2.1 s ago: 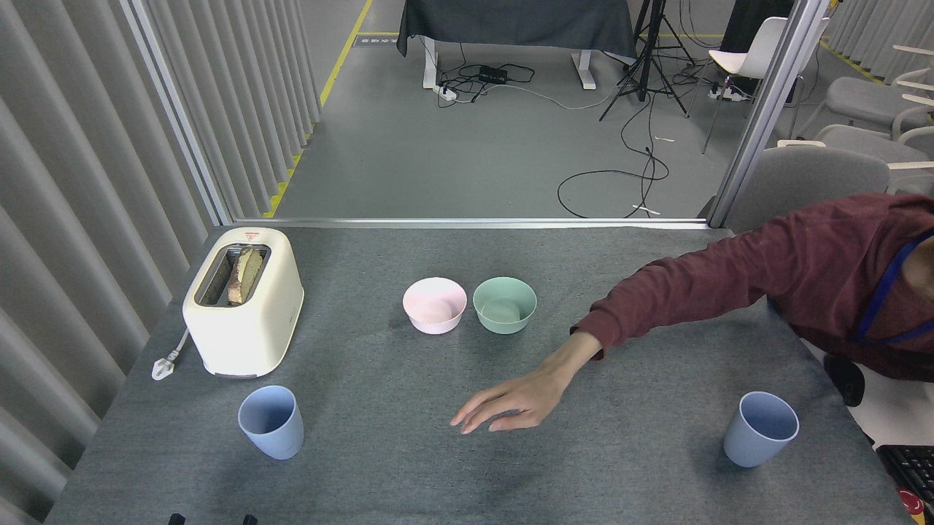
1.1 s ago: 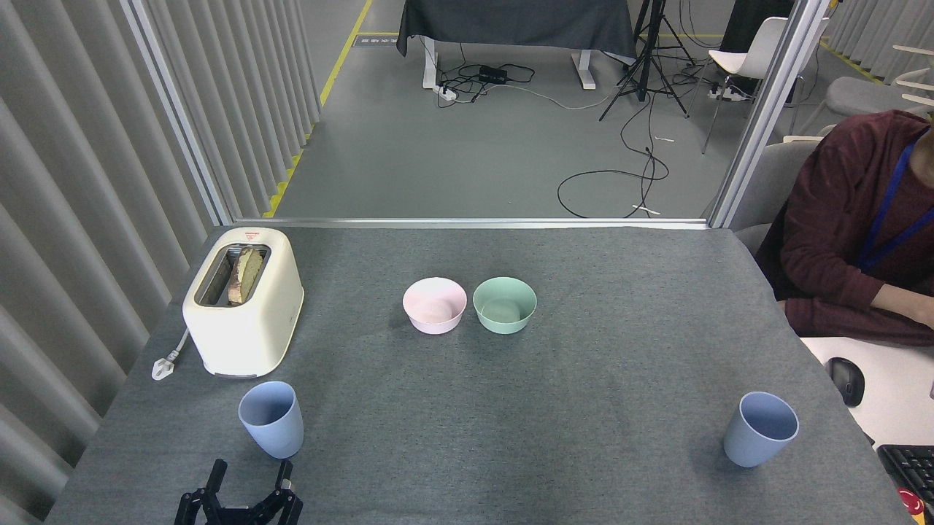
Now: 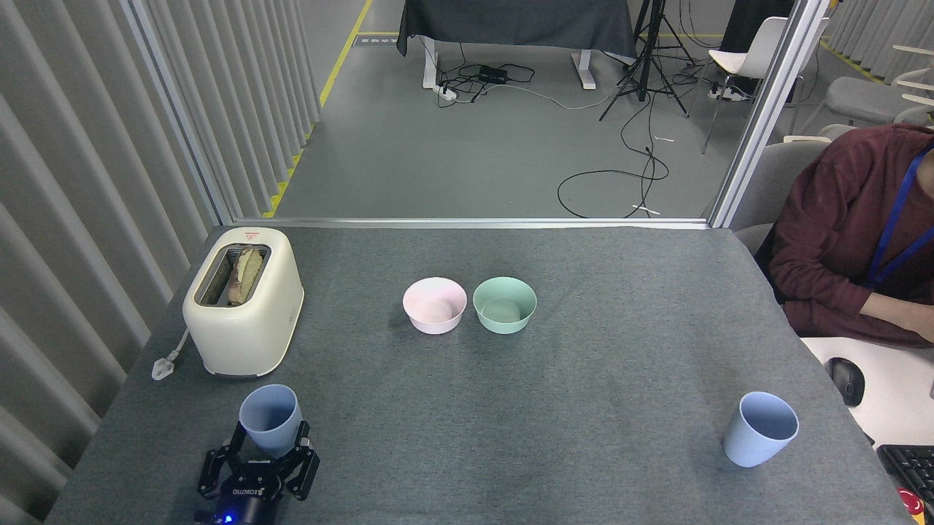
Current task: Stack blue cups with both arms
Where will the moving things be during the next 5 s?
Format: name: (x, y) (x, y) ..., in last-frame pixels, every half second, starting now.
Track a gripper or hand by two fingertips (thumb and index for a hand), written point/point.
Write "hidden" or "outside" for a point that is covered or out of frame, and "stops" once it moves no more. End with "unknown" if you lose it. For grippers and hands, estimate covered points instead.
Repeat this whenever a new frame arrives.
blue cup: (271, 420) (295, 408) (326, 419) (418, 448) (479, 477) (485, 490) stops
robot's left gripper: (251, 424)/(307, 424) (287, 402)/(321, 404) (293, 396)/(325, 403) (424, 442)/(454, 469) (474, 453)/(514, 497) (470, 461)/(515, 510) (465, 463)/(509, 512) (439, 474)/outside (303, 456)/(355, 483) (195, 445)/(255, 440) (197, 443)/(257, 438)
robot's right gripper: outside outside outside outside outside outside outside outside outside outside/(719, 514) (792, 472)/(726, 457)

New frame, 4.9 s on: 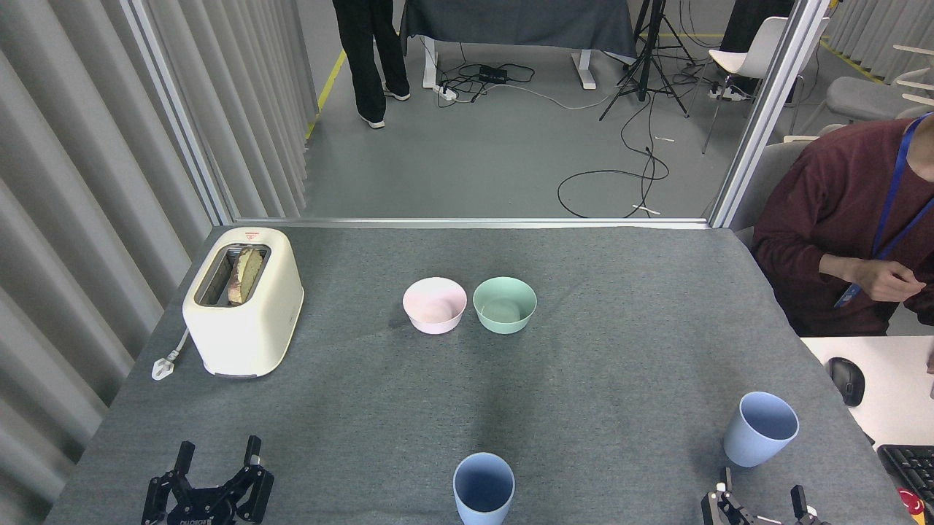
blue cup: (760, 429) (756, 423) (752, 419) (756, 425) (764, 427) (763, 422) (701, 404) (575, 396) (493, 442) (483, 454) (482, 474)
human hand: (915, 276)/(922, 287) (918, 323)/(921, 347) (901, 337)/(909, 360) (893, 337)/(900, 363) (893, 337)/(898, 363) (895, 337)/(899, 363) (895, 337)/(898, 361) (891, 334)/(894, 358) (869, 317)/(870, 337) (774, 257)/(763, 271) (818, 208)/(802, 220)
robot's right gripper: (796, 483)/(729, 467) (779, 434)/(716, 421) (779, 426)/(716, 414) (780, 437)/(718, 426) (801, 434)/(738, 423) (795, 410)/(740, 401) (729, 394)/(696, 393) (559, 358)/(527, 373) (497, 416)/(465, 435) (506, 421)/(444, 460) (544, 373)/(478, 400)

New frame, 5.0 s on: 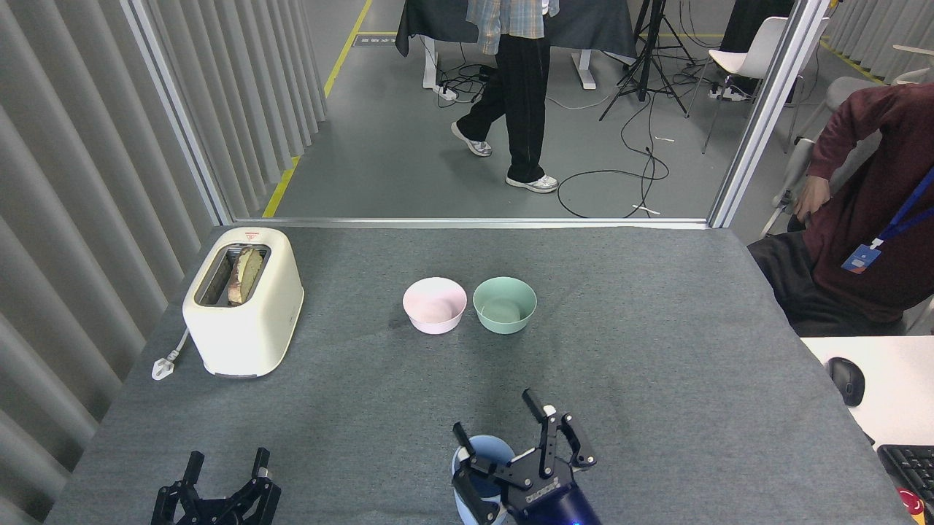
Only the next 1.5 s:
human hand: (817, 209)/(801, 220) (827, 206)/(807, 217) (784, 283)/(778, 302) (769, 194)/(775, 213)
robot's left gripper: (206, 454)/(265, 450) (206, 453)/(265, 450) (221, 458)/(278, 463) (209, 482)/(267, 488)
robot's right gripper: (525, 387)/(460, 419) (770, 466)/(699, 460) (792, 522)/(720, 512) (759, 514)/(689, 510)

